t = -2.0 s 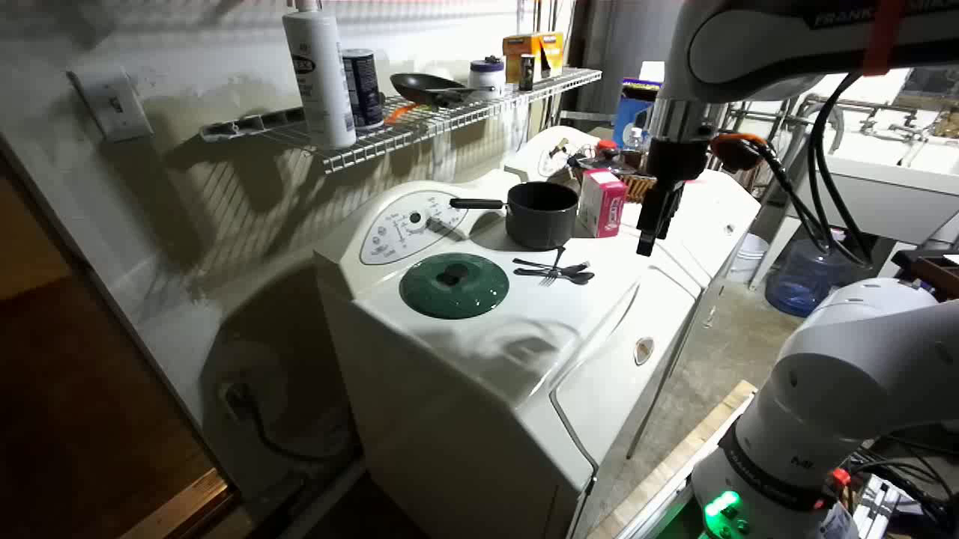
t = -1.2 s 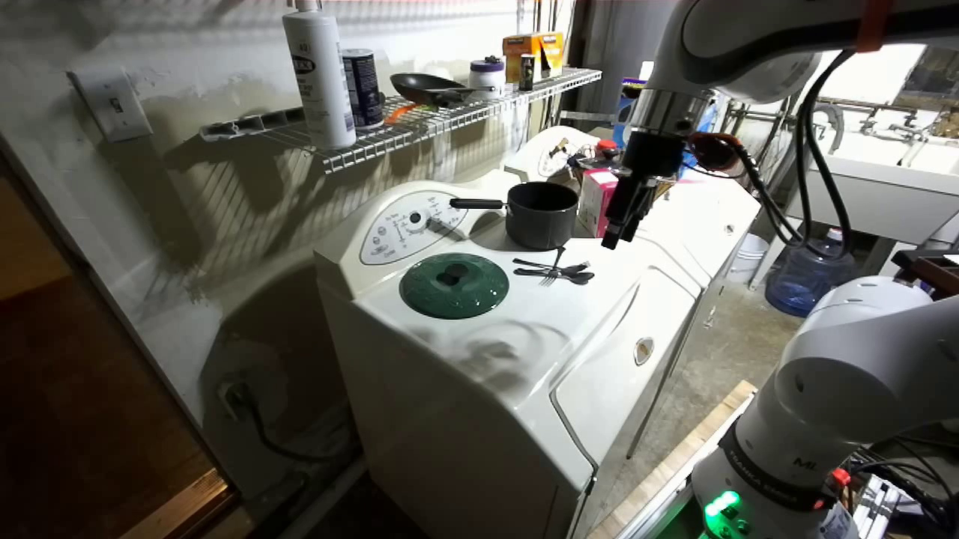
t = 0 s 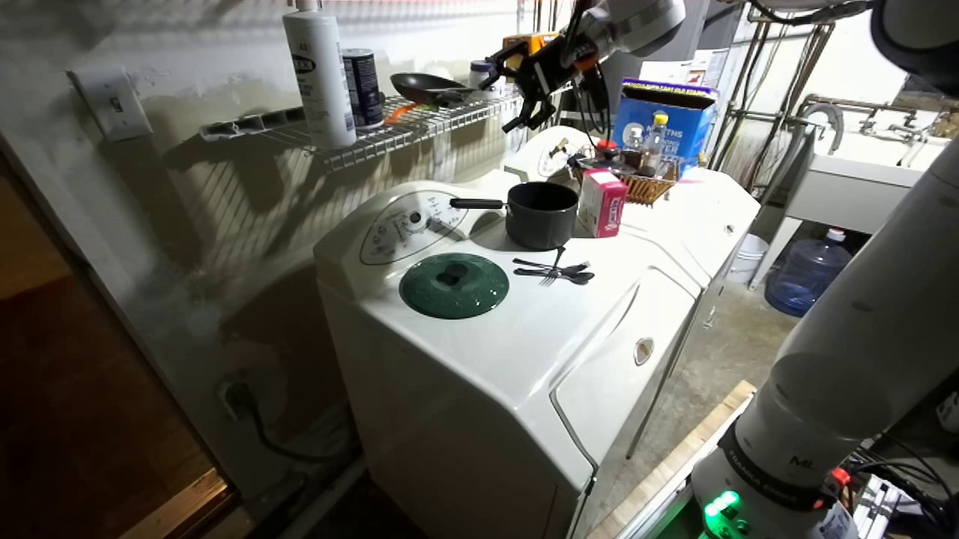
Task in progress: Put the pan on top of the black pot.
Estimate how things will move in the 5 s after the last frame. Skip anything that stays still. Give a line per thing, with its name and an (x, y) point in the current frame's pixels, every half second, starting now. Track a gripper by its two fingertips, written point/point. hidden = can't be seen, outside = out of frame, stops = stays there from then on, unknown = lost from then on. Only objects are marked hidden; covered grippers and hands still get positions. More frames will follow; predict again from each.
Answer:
gripper: (504, 132)/(482, 93) (498, 128)/(478, 89) (488, 126)/(471, 86) (455, 121)/(444, 78) (449, 104)/(441, 65) (449, 105)/(445, 90) (449, 107)/(447, 99) (453, 118)/(447, 90) (453, 121)/(445, 81) (453, 119)/(442, 78) (480, 77)/(460, 37)

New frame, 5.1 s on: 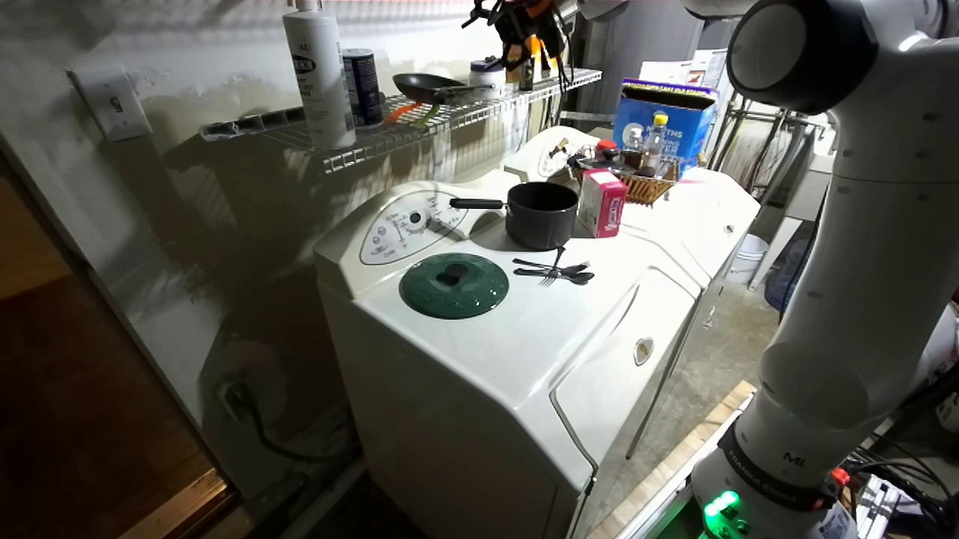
small black frying pan: (435, 90) (435, 90) (435, 90) (435, 90) (435, 90) (436, 87) (432, 84) (428, 81) (422, 67) (436, 53) (461, 54)
gripper: (485, 69)/(464, 30) (480, 83)/(459, 48) (477, 83)/(456, 49) (470, 99)/(451, 67) (468, 103)/(456, 83) (464, 101)/(461, 97) (463, 104)/(462, 102) (457, 102)/(456, 100) (453, 88)/(452, 86) (468, 69)/(466, 67) (498, 69)/(496, 67)

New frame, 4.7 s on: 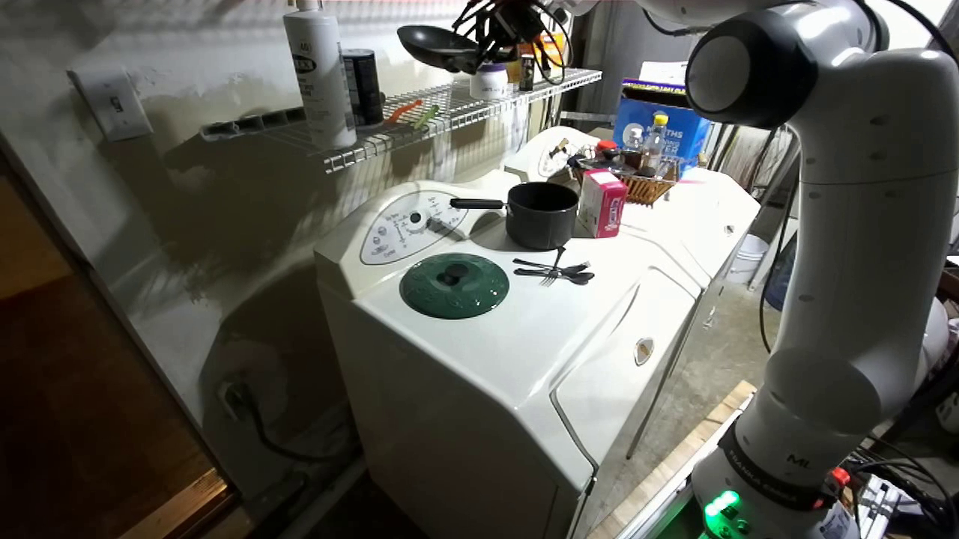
small black frying pan: (442, 49) (470, 56) (501, 76) (529, 97) (542, 121) (548, 140) (555, 157) (556, 174) (549, 186) stops
gripper: (477, 67)/(475, 65) (509, 71)/(507, 69) (544, 85)/(542, 84) (564, 111)/(562, 109) (570, 139)/(569, 137) (570, 150)/(569, 148) (577, 166)/(575, 164) (586, 189)/(585, 187) (580, 202)/(578, 200) (580, 205)/(576, 201) (595, 204)/(574, 191)

